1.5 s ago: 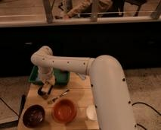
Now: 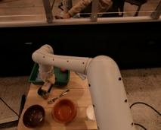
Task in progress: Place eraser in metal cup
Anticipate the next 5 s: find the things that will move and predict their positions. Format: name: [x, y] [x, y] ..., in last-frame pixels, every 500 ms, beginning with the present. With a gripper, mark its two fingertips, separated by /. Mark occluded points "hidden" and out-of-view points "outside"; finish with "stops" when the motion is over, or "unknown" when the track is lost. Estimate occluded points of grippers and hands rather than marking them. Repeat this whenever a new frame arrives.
rectangular eraser with black felt: [47, 87] [47, 87] [47, 87] [46, 87] [46, 87] [45, 87] [44, 86] [39, 88] [38, 91] stops
robot's right gripper: [49, 83]/[48, 83] [49, 83]/[48, 83] [48, 83]/[47, 83] [48, 84]/[46, 83] [47, 84]/[46, 83] [47, 84]/[45, 84] [45, 83]/[43, 83] [40, 85]/[39, 84] [38, 89]/[37, 89] [43, 90]/[33, 89] [47, 90]/[30, 86]

